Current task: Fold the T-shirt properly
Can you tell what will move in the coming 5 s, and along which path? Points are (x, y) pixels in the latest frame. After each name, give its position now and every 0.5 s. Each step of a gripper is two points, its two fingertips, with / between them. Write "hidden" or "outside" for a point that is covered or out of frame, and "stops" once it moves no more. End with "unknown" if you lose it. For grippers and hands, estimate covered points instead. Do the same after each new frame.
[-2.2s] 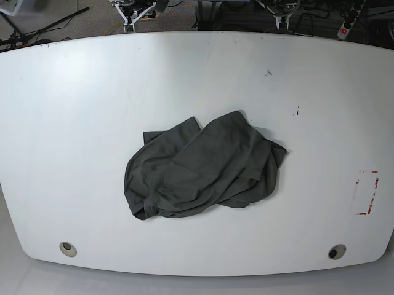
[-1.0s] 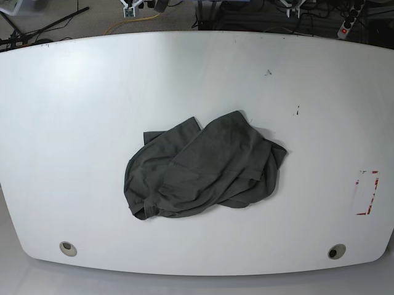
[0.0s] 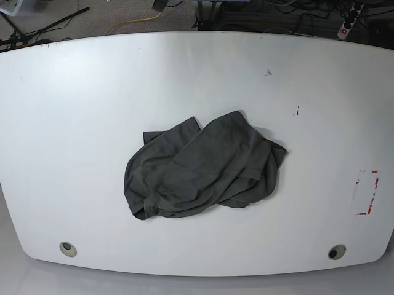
robot's left gripper: (318, 0)/outside (346, 18)/(315, 19) (353, 45)/(318, 50) (357, 77)/(321, 80) (359, 85)/(322, 85) (359, 84)/(322, 84) (359, 85)/(322, 85) (359, 92)/(322, 92) (352, 133)/(316, 134) (318, 160)/(284, 151) (295, 165)/(263, 153)
robot's right gripper: outside (119, 27)/(108, 29) (124, 78)/(113, 80) (130, 125)/(111, 128) (131, 169)/(113, 169) (117, 195)/(102, 189) (134, 188)/(121, 182) (143, 188)/(131, 184) (134, 189)/(134, 189) (127, 199)/(126, 199) (118, 196)/(118, 196)

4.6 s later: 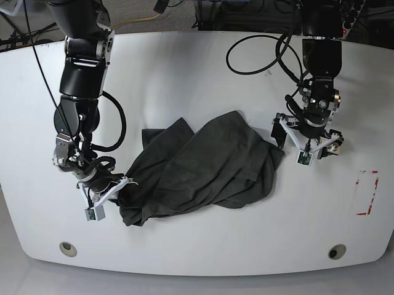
dark grey T-shirt: (201, 170) (195, 169) (188, 169) (182, 170) (166, 182) (151, 194) (146, 193) (146, 190) (146, 189) (157, 189) (184, 192)
robot's left gripper: (314, 162)/(280, 152) (291, 167)/(260, 156) (261, 167)/(255, 164) (289, 165)/(289, 164) (327, 194)/(327, 194) (353, 233)/(352, 232) (297, 190)/(265, 176) (241, 173)/(213, 161) (228, 174)/(207, 167) (225, 170)/(224, 169) (292, 198)/(291, 197)
robot's right gripper: (124, 203)/(124, 203) (118, 196)/(117, 196) (117, 195)/(117, 195) (95, 209)/(94, 209) (74, 252)/(73, 252) outside (87, 281)/(87, 282) (82, 269)/(81, 269) (83, 265)/(82, 265) (82, 265)/(82, 265) (72, 269)/(71, 269)

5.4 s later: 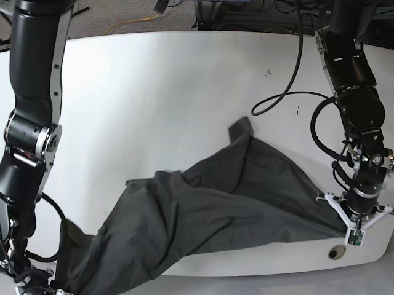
dark grey T-shirt: (200, 218) (208, 236) (206, 220) (229, 172) (236, 150) (240, 131) (239, 121) (236, 113) stops
robot's left gripper: (351, 241)/(350, 240) outside (388, 221)/(387, 221) (380, 166)/(378, 166) (382, 117)/(381, 117) (389, 100)/(388, 100) (393, 99)/(392, 99) outside/(384, 98) outside/(377, 100) outside/(374, 123) (390, 139)/(364, 130)
robot's right gripper: outside outside (58, 255)/(58, 255) (74, 195)/(74, 195) (80, 146)/(79, 146) (96, 110)/(95, 110) (98, 86)/(97, 86) (98, 82)/(96, 83) (95, 84)/(80, 90) (90, 85)/(74, 86) (97, 94)/(79, 92)

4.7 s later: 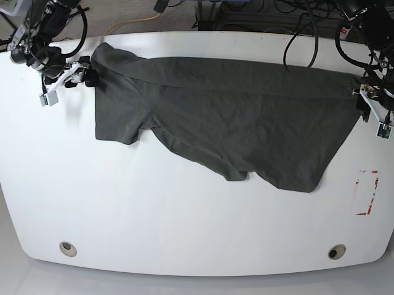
dark grey T-shirt: (235, 112) (235, 112) (235, 112) (235, 112) (235, 112) (235, 112) (235, 112) (234, 123) (242, 174) (256, 219) (306, 197)
robot's left gripper: (393, 136)/(368, 127) (390, 140)/(364, 131) (385, 163)/(359, 156) (367, 177)/(343, 175) (341, 180)/(315, 179) (324, 181)/(298, 179) (311, 177)/(311, 177) (340, 182)/(340, 182) (370, 217)/(370, 217) outside outside
robot's right gripper: (94, 88)/(76, 87) (99, 99)/(83, 96) (117, 98)/(107, 97) (114, 94)/(114, 94) (115, 94)/(115, 94) (115, 95)/(115, 95) (111, 101)/(110, 101) (92, 128)/(92, 128) (85, 202)/(84, 202) outside outside

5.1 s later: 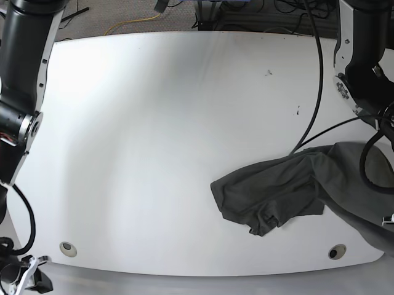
dark grey T-shirt: (317, 189) (308, 179) (308, 177) (311, 172) (318, 163) (318, 163) (317, 164) (308, 165) (275, 142) (262, 126) (262, 127)
robot's left gripper: outside outside outside (386, 100)/(381, 99) (387, 131)/(362, 123) (335, 179)/(312, 169) (304, 175)/(283, 168) (281, 172)/(273, 168) (239, 136)/(236, 132) (246, 126)/(236, 117) (269, 137)/(252, 123)
robot's right gripper: (49, 286)/(49, 286) (114, 222)/(105, 225) (167, 199)/(143, 208) (185, 192)/(161, 201) (184, 189)/(161, 197) (183, 184)/(160, 192) (177, 181)/(153, 191) (158, 183)/(133, 188) (144, 165)/(119, 169) (150, 128)/(128, 132) (164, 112)/(145, 113)

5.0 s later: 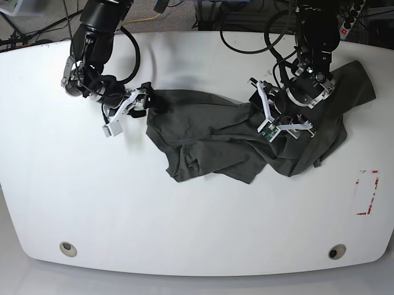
dark grey T-shirt: (262, 127) (262, 127) (262, 127) (262, 127) (261, 127) (260, 128) (251, 130) (238, 130) (228, 128) stops
robot's left gripper: (269, 137)/(252, 123) (320, 134)/(299, 127) (379, 107)/(357, 112) (391, 88)/(373, 93) (373, 92)/(356, 96) (369, 100)/(359, 104) (368, 108)/(366, 109) (360, 142)/(359, 142) (358, 109)/(340, 106) (351, 95)/(334, 93) (339, 97)/(322, 94)
robot's right gripper: (164, 112)/(145, 113) (171, 117)/(158, 118) (164, 118)/(164, 118) (163, 118)/(162, 118) (163, 118)/(162, 118) (159, 118)/(159, 118) (149, 121)/(149, 121) (116, 140)/(115, 140) (121, 135)/(120, 135) stops

